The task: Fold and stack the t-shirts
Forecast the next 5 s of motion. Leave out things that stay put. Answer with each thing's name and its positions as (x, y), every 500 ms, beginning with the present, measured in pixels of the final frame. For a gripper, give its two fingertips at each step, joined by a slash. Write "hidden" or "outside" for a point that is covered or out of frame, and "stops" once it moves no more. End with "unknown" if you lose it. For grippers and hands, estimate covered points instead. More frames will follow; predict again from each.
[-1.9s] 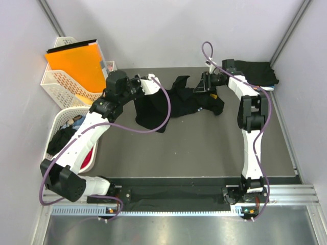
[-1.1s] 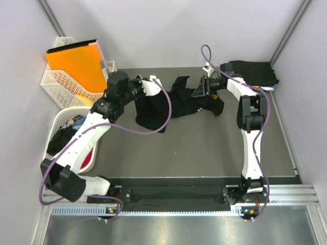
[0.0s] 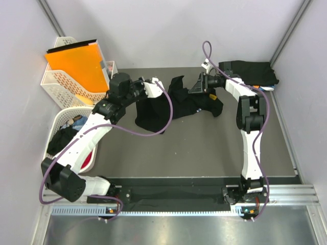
black t-shirt with daisy print: (173, 104) (173, 104) (173, 104) (173, 104) (175, 102) (181, 91) (190, 72) (201, 59) (202, 68) (202, 83) (195, 118)
robot's left gripper: (146, 83)/(146, 83) (147, 83)/(147, 83) (148, 83)/(148, 83) (148, 83)/(148, 83) (148, 84)/(148, 84) (132, 60)/(132, 60) (126, 25)/(126, 25) (117, 9)/(117, 9) (106, 11)/(106, 11) (59, 28)/(59, 28) (60, 30)/(60, 30)
robot's right gripper: (189, 92)/(191, 92) (187, 88)/(189, 89) (189, 95)/(190, 95) (189, 92)/(190, 92) (195, 93)/(195, 93) (239, 45)/(239, 45) (278, 15)/(278, 15) outside outside outside outside

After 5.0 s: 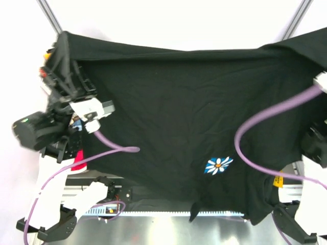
black t-shirt with daisy print: (194, 122) (199, 117) (192, 106) (190, 110) stops
robot's left gripper: (69, 31)/(69, 31) (133, 63)/(133, 63) (137, 67)/(137, 67) (134, 61)/(134, 63) (126, 53)/(124, 62) (125, 83)/(125, 91) (135, 114)/(134, 120) (134, 124)/(131, 131) (134, 135)/(131, 143) (134, 126)/(132, 133) (133, 128)/(133, 128)
robot's right gripper: outside (268, 19)/(268, 19) (238, 36)/(238, 36) (226, 45)/(235, 32) (227, 62)/(238, 46) (223, 120)/(225, 105) (221, 152)/(220, 137) (222, 152)/(222, 138) (221, 148)/(221, 134) (221, 147)/(221, 133) (220, 144)/(221, 131)

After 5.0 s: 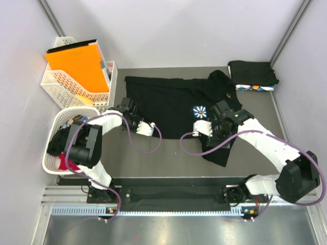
black t-shirt with daisy print: (189, 112) (189, 110) (189, 110) (189, 109) (189, 109) (188, 105) (187, 86) (191, 74) (197, 65) (194, 65) (185, 66)
robot's left gripper: (133, 128)/(133, 128) (130, 122)/(130, 122) (130, 121)/(130, 121) (129, 120)/(129, 120) (129, 119)/(129, 119) (128, 119)/(128, 119) (123, 84)/(123, 84) (111, 53)/(111, 53) (97, 35)/(97, 35) (91, 21)/(91, 21) (106, 2)/(106, 2)
robot's right gripper: (220, 144)/(221, 131) (224, 156)/(224, 142) (227, 169)/(224, 155) (225, 170)/(222, 157) (223, 162)/(223, 159) (222, 142)/(222, 142) (247, 79)/(247, 79) (271, 39)/(271, 39) (307, 17)/(307, 17) outside outside

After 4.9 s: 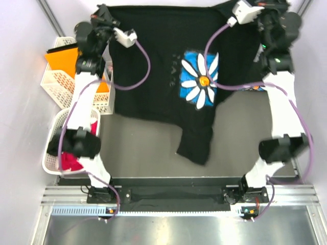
black t-shirt with daisy print: (184, 70) (190, 45) (187, 51) (179, 90) (176, 84) (181, 89) (185, 83) (190, 76) (190, 83) (186, 100) (182, 107)
robot's left gripper: (102, 6)/(102, 6) outside (111, 45)/(111, 45) (114, 78)/(114, 78) (100, 59)/(100, 59) (108, 48)/(108, 48) outside (103, 13)/(103, 13) (123, 100)/(123, 100) (121, 117)/(121, 117) (118, 134)/(118, 134)
robot's right gripper: outside outside (264, 37)/(264, 37) (242, 98)/(242, 98) (266, 67)/(266, 67) (277, 33)/(277, 33) outside outside (239, 90)/(239, 90) (235, 122)/(235, 122) (235, 136)/(235, 136)

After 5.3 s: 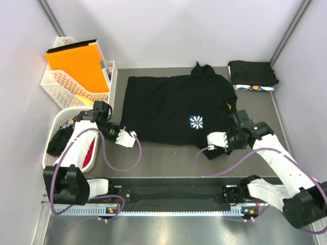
black t-shirt with daisy print: (182, 109) (181, 112) (180, 114) (179, 116) (178, 119) stops
robot's left gripper: (119, 138)/(119, 138) (119, 142)/(119, 142) (118, 147)/(118, 147) (116, 152)/(116, 152) (120, 138)/(111, 153) (122, 102)/(122, 103) (129, 83)/(129, 83) (133, 87)/(133, 87) (134, 82)/(134, 82) (131, 88)/(131, 88) (130, 88)/(130, 88)
robot's right gripper: (235, 143)/(235, 143) (232, 152)/(232, 152) (231, 152)/(231, 152) (231, 158)/(231, 158) (233, 164)/(224, 148) (216, 110)/(216, 110) (219, 75)/(219, 75) (213, 88)/(213, 88) (213, 91)/(213, 91) (213, 94)/(213, 94) (216, 97)/(216, 97)

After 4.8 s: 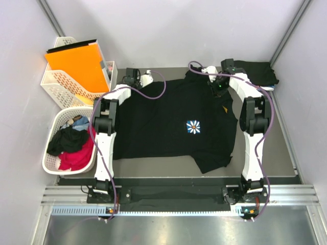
robot's left gripper: (130, 88)/(130, 88) (130, 88)/(130, 88) (130, 88)/(130, 88) (125, 86)/(125, 86) (121, 80)/(126, 87) (128, 78)/(129, 79) (135, 93)/(135, 93) (138, 93)/(138, 93) (141, 91)/(141, 91) (141, 89)/(141, 89) (140, 88)/(140, 88)
robot's right gripper: (214, 96)/(214, 96) (221, 93)/(221, 93) (225, 91)/(225, 91) (230, 91)/(230, 91) (225, 93)/(231, 87) (218, 82)/(218, 82) (217, 96)/(218, 95) (208, 73)/(217, 67) (205, 78)/(214, 73) (206, 82)/(214, 77) (209, 82)/(209, 82)

